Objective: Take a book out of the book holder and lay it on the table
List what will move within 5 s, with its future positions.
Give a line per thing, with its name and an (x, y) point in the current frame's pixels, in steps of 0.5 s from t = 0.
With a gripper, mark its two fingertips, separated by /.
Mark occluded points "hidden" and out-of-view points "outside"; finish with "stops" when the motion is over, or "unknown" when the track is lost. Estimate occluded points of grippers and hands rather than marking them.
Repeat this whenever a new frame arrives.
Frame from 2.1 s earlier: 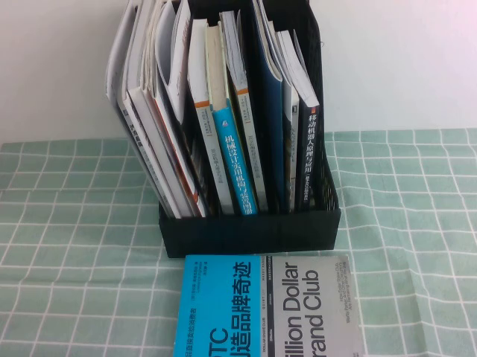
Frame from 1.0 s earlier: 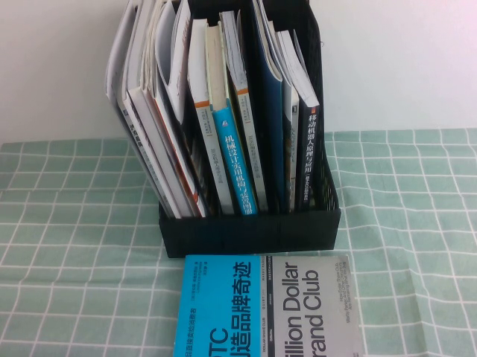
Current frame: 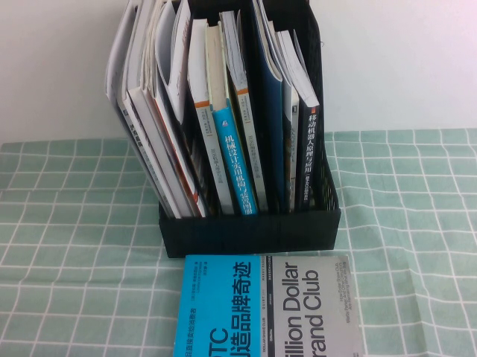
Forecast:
robot's left gripper: outside outside outside outside outside outside (188, 120)/(188, 120) (308, 105)/(308, 105) (333, 71)/(333, 71) (317, 85)/(317, 85) (324, 81)/(324, 81)
robot's right gripper: outside outside outside outside outside outside (443, 142)/(443, 142) (353, 154)/(357, 151) (339, 156)/(350, 146) (321, 141)/(343, 123) (317, 133)/(338, 118)

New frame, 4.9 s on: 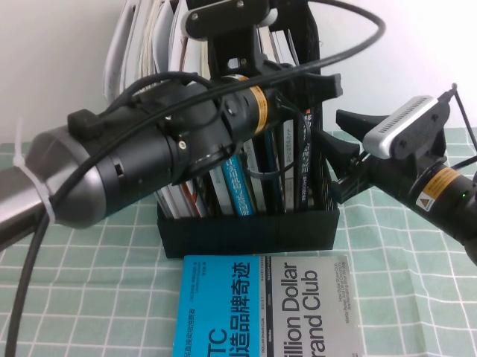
dark robotics book with orange cover art: (298, 130) (298, 130) (297, 130) (309, 132) (309, 132) (306, 130) (304, 130) (310, 125) (318, 117) (321, 99) (332, 65)
robot's left gripper: (323, 81)/(323, 81) (330, 101)/(330, 101) (328, 123)/(328, 123) (358, 111)/(358, 111) (352, 117)/(352, 117) (335, 112)/(335, 112) (338, 107)/(338, 107) (339, 104)/(339, 104) (339, 104)/(339, 104) (338, 112)/(338, 112) (338, 54)/(338, 54)
robot's right gripper: (318, 134)/(339, 118) (316, 140)/(337, 124) (341, 154)/(363, 141) (324, 154)/(344, 138) (329, 144)/(350, 130) (326, 158)/(347, 142) (319, 139)/(340, 122) (301, 147)/(320, 129) (319, 132)/(332, 122) (316, 134)/(324, 128) (349, 56)/(359, 49)

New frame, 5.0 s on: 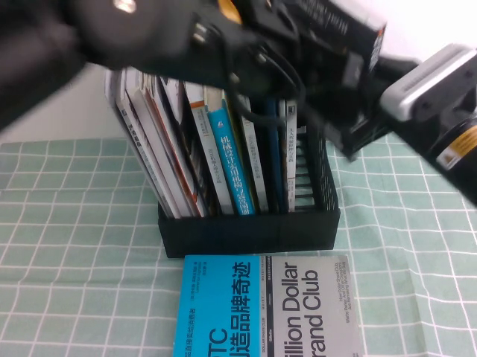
dark robotics book with orange cover art: (332, 65) (388, 22) (378, 83) (281, 207) (266, 260) (283, 251) (274, 262) (270, 274) (270, 281) (270, 298) (271, 301)
robot's left gripper: (338, 54)/(338, 54) outside outside outside outside outside outside outside outside outside outside
robot's right gripper: (349, 56)/(359, 49) outside (396, 109)/(404, 90) (299, 213)/(302, 196) (228, 279)/(228, 265) (235, 259)/(234, 248) (225, 275)/(224, 263) (226, 301)/(232, 260) (209, 325)/(214, 281) (205, 239)/(205, 214) outside

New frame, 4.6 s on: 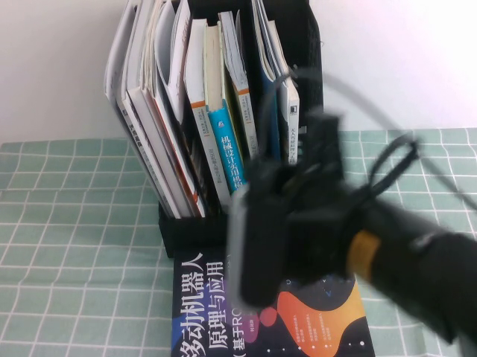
robot's left gripper: outside outside (86, 256)/(86, 256) (98, 275)/(98, 275) (98, 275)/(98, 275) (19, 308)/(19, 308) outside stops
robot's right gripper: (244, 179)/(244, 171) outside outside outside outside outside outside outside outside outside outside

